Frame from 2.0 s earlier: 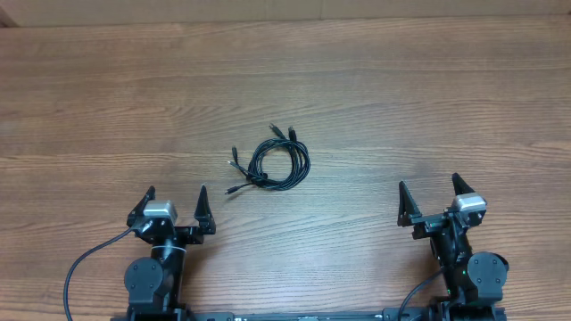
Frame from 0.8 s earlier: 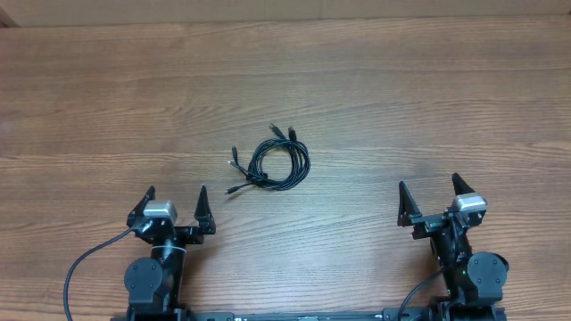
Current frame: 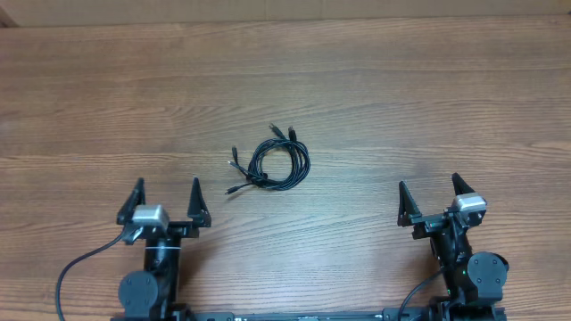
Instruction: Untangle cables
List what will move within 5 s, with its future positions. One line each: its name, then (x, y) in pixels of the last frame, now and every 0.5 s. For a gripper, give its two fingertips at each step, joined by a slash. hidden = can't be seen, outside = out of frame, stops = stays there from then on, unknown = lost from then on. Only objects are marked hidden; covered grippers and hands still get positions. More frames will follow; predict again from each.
robot's left gripper: (145, 180)/(194, 178) (89, 184)/(159, 185) (37, 151)/(132, 158) (126, 57)/(191, 74) (173, 102)/(219, 107) (202, 133)/(221, 129) (231, 168)/(235, 167) (230, 171)/(248, 166) (250, 160)/(250, 160) (240, 170)/(271, 166) (238, 166)/(256, 162)

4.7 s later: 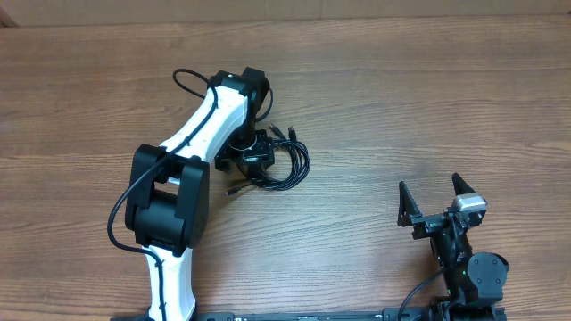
coiled black cable bundle: (277, 165) (277, 165) (277, 165) (277, 165) (278, 166) (281, 166) (286, 169) (287, 170) (285, 170) stops
robot's left gripper: (231, 172)/(263, 168) (240, 166)/(256, 160) (241, 163)/(253, 157) (238, 159)/(245, 155) (244, 157)/(244, 157) (266, 149)/(266, 149) (276, 149)/(277, 149) (281, 150)/(281, 150) (273, 145)/(273, 145) (265, 140)/(265, 140) (264, 141)/(265, 141)
robot's right gripper: (404, 185)/(452, 176) (404, 185)/(452, 176) (404, 185)/(452, 176) (404, 185)/(452, 176) (404, 185)/(452, 176) (404, 185)/(452, 176) (404, 185)/(452, 176) (394, 189)/(434, 178) (370, 196)/(393, 195) (352, 155)/(382, 172) (339, 161)/(357, 169)

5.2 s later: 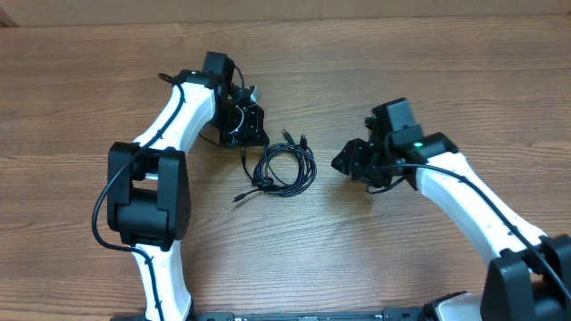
coiled black cable bundle: (282, 169) (282, 169) (281, 170) (280, 172) (276, 173) (272, 174) (270, 175) (268, 177) (266, 176) (265, 174) (261, 171)
robot's left gripper: (268, 142)/(268, 142) (271, 146)/(271, 146) (278, 149)/(278, 149) (281, 151)/(281, 150) (286, 148)/(286, 148) (276, 148)/(277, 148) (269, 163)/(269, 163) (270, 177)/(270, 177) (270, 189)/(273, 189) (273, 180)/(280, 181) (244, 165)/(266, 167)
robot's right gripper: (335, 165)/(351, 173) (312, 172)/(330, 179) (306, 171)/(323, 177) (305, 177)/(312, 181) (302, 182)/(302, 182) (293, 177)/(304, 184) (301, 180)/(301, 180) (300, 178)/(300, 178) (299, 178)/(299, 178) (299, 177)/(299, 177) (283, 173)/(291, 178)

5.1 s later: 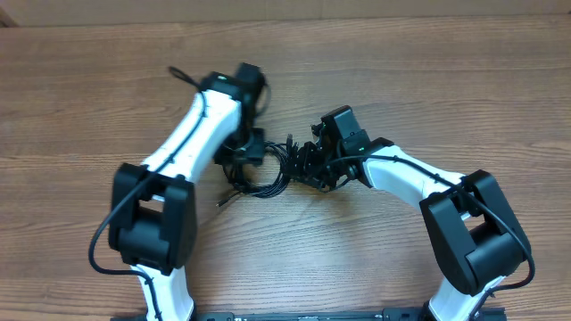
coiled black cable bundle: (260, 170) (260, 170) (261, 170) (260, 170) (260, 170) (259, 169) (262, 160) (267, 150) (278, 155) (289, 161) (291, 160)
robot's left gripper: (230, 165)/(253, 164) (208, 173)/(215, 171) (239, 198)/(239, 198) (247, 173)/(248, 172) (231, 152)/(249, 146) (233, 154)/(253, 154) (247, 161)/(247, 161) (248, 150)/(248, 150) (266, 153)/(266, 153) (279, 154)/(279, 154) (291, 134)/(291, 134)
robot's right gripper: (284, 172)/(292, 176) (281, 175)/(288, 179) (284, 182)/(292, 185) (267, 196)/(279, 199) (263, 198)/(276, 201) (264, 199)/(276, 202) (264, 202)/(276, 206) (273, 177)/(276, 181) (273, 165)/(275, 167) (288, 162)/(289, 164) (289, 164)/(290, 165)

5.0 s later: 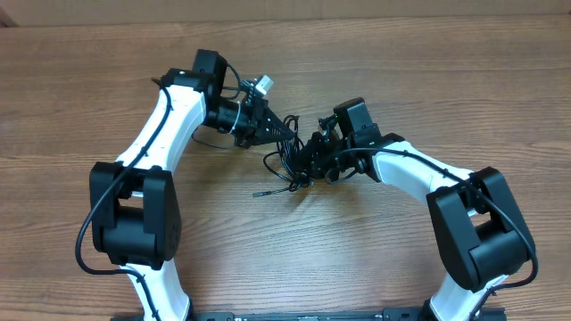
coiled black cable bundle: (291, 160) (280, 166) (271, 169) (271, 169) (271, 169) (271, 169) (271, 170) (270, 171) (261, 173) (252, 175) (247, 176)
robot's left gripper: (291, 134)/(291, 134) (259, 151)/(278, 141) (215, 177)/(246, 168) (248, 169)/(274, 167) (281, 164)/(289, 164) (293, 174)/(298, 175) (278, 174)/(281, 174) (242, 179)/(257, 180) (227, 179)/(246, 175) (206, 179)/(227, 172) (204, 177)/(226, 166)
robot's right gripper: (289, 164)/(290, 165) (318, 152)/(320, 155) (334, 178)/(337, 180) (347, 182)/(351, 184) (370, 180)/(375, 184) (372, 179)/(379, 184) stops

